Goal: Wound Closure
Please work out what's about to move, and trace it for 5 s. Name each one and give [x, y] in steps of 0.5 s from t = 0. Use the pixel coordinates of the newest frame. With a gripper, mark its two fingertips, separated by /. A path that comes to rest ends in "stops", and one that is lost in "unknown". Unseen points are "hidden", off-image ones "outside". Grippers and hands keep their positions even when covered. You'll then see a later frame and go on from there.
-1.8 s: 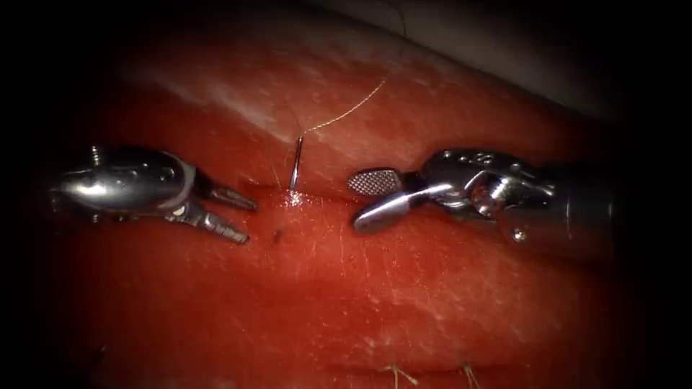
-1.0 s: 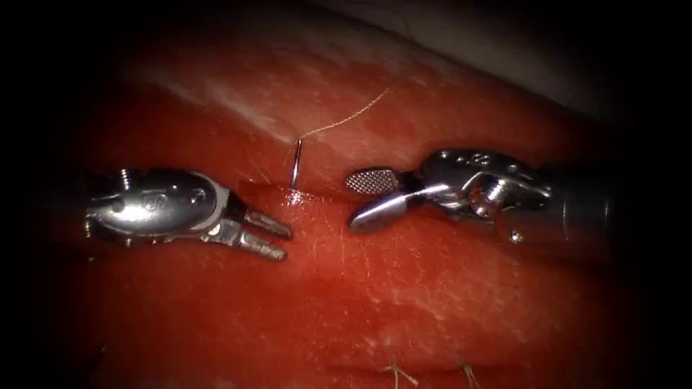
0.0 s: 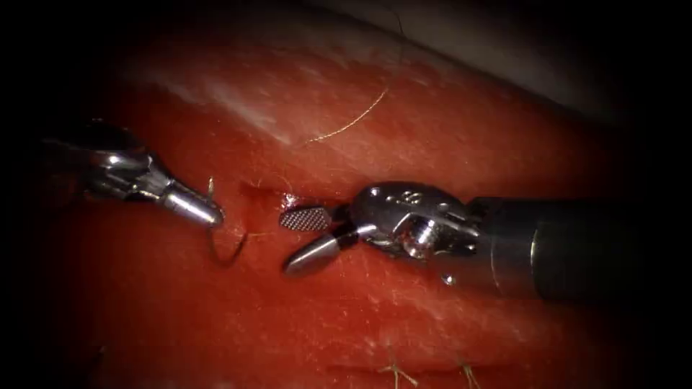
curved suture needle: [222, 231] [168, 210] [135, 193] [131, 173] [135, 157] [125, 141] [112, 127] [105, 125] [97, 134] [90, 142] [88, 150]
thin yellow suture thread: [341, 130] [310, 150] [290, 162] [276, 164] [272, 164] [268, 161] [257, 156] [259, 151] [266, 148] [273, 145] [282, 146]
left gripper: [223, 217]/[221, 223] [166, 187]/[163, 192] [131, 165]/[128, 171] [125, 143]/[122, 148] [125, 128]/[122, 133] [107, 116]/[104, 122] [83, 101]/[80, 107] [74, 102]/[72, 107] [68, 112]/[66, 118] [61, 123]/[59, 129] [60, 134]/[58, 139]
right gripper: [280, 219]/[285, 269] [276, 221]/[279, 270] [272, 223]/[270, 255] [284, 241]/[283, 256] [278, 235]/[278, 271] [278, 223]/[282, 277] [284, 217]/[287, 261] [271, 221]/[273, 233] [295, 229]/[300, 261] [320, 238]/[328, 290] [336, 250]/[346, 313]

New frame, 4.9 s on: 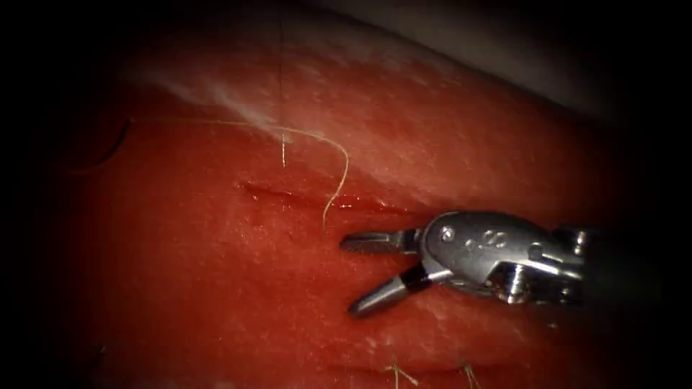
curved suture needle: [84, 149] [104, 156] [124, 163] [122, 146] [106, 114] [116, 111] [126, 118] [136, 129] [140, 136] stops
thin yellow suture thread: [279, 143] [293, 157] [308, 172] [312, 164] [309, 139] [316, 134] [328, 139] [330, 176] [325, 198] [322, 200] [312, 206]
left gripper: [56, 132]/[54, 137] [75, 140]/[72, 147] [93, 149]/[90, 156] [90, 132]/[88, 139] [74, 98]/[71, 104] [78, 97]/[76, 103] [88, 106]/[86, 111] [104, 120]/[102, 126] [112, 128]/[110, 135] stops
right gripper: [339, 244]/[350, 312] [324, 271]/[330, 315] [309, 298]/[311, 318] [317, 286]/[319, 314] [340, 248]/[347, 305] [303, 211]/[305, 277] [289, 230]/[289, 249] [278, 338]/[278, 341] [288, 325]/[296, 371] [291, 240]/[300, 310] [281, 265]/[285, 310]

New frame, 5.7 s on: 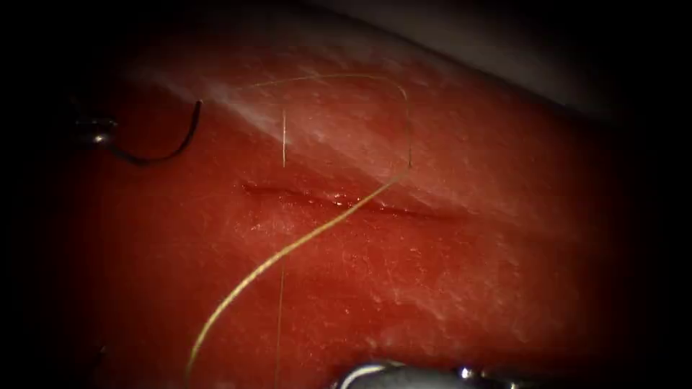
curved suture needle: [143, 139] [146, 146] [146, 146] [146, 146] [108, 105] [102, 94] [103, 95] [106, 99] [110, 102] stops
thin yellow suture thread: [287, 221] [287, 200] [287, 227] [281, 227] [265, 216] [262, 214] [265, 216] [266, 216] [268, 216] [274, 216] [276, 220]
left gripper: [116, 132]/[114, 138] [119, 136]/[117, 144] [119, 136]/[117, 144] [119, 136]/[117, 144] [71, 94]/[69, 99] [63, 84]/[61, 90] [64, 85]/[62, 91] [67, 89]/[65, 95] [71, 93]/[69, 99] stops
right gripper: [270, 388]/[270, 388] [293, 256]/[306, 327] [350, 284]/[368, 385] [403, 198]/[410, 269] [302, 203]/[305, 265] [279, 218]/[279, 252] [270, 293]/[271, 303] [282, 264]/[288, 301] [294, 235]/[305, 300] [286, 233]/[289, 253] [290, 317]/[292, 327]

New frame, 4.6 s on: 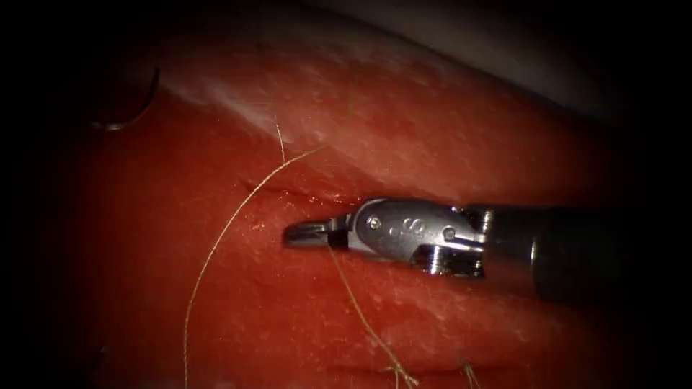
curved suture needle: [112, 105] [112, 105] [112, 105] [117, 107] [118, 108] [116, 107] [117, 108] [120, 109] [126, 111] stops
thin yellow suture thread: [276, 216] [276, 220] [280, 220] [283, 220] [286, 220] [287, 223] [289, 224] [293, 222] stops
left gripper: [73, 97]/[71, 103] [73, 97]/[71, 103] [73, 97]/[71, 103] [76, 100]/[74, 105] [77, 100]/[75, 106] [75, 100]/[73, 105] [75, 100]/[73, 106] [78, 102]/[76, 108] [83, 105]/[81, 111] stops
right gripper: [283, 234]/[284, 242] [292, 338]/[294, 348] [292, 290]/[308, 357] [302, 226]/[315, 293] [276, 229]/[280, 249] [287, 286]/[288, 296] [299, 271]/[307, 334] [317, 244]/[325, 315] [321, 239]/[329, 309] stops

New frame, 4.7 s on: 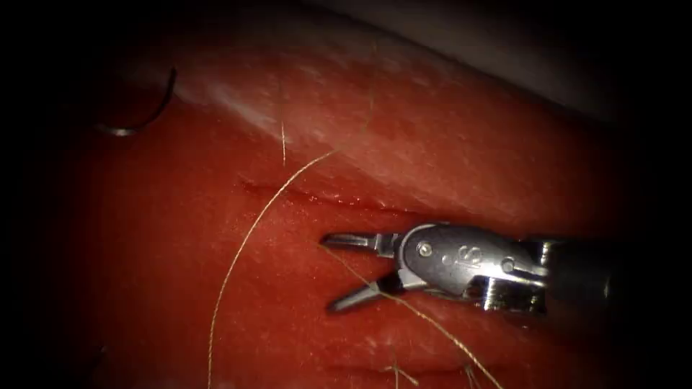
curved suture needle: [123, 109] [125, 116] [127, 123] [132, 130] [137, 137] stops
thin yellow suture thread: [295, 221] [296, 222] [296, 223] [297, 224] [301, 226] [301, 226] [301, 226] [301, 226] [301, 227] [298, 230] [287, 236]
left gripper: [81, 104]/[79, 109] [82, 112]/[80, 117] [84, 119]/[82, 125] [90, 128]/[88, 133] [98, 134]/[96, 140] stops
right gripper: [321, 239]/[329, 309] [321, 239]/[329, 309] [321, 239]/[329, 309] [321, 239]/[329, 309] [321, 239]/[329, 309] [318, 229]/[323, 298] [314, 214]/[312, 281] [305, 203]/[297, 267] [293, 225]/[287, 270] [283, 282]/[282, 290] [271, 345]/[271, 354]

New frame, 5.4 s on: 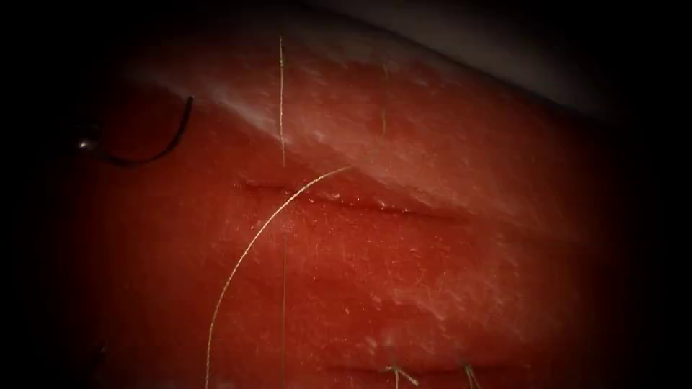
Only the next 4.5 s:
thin yellow suture thread: [276, 238] [282, 242] [289, 245] [294, 250] [294, 257] [277, 258] [294, 252] [314, 251] [314, 255] [286, 258]
right gripper: outside outside outside [307, 227]/[309, 287] [302, 286]/[302, 310] [288, 357]/[288, 361] [289, 290]/[293, 334] [294, 250]/[299, 304] [294, 293]/[295, 315] [292, 357]/[292, 361]

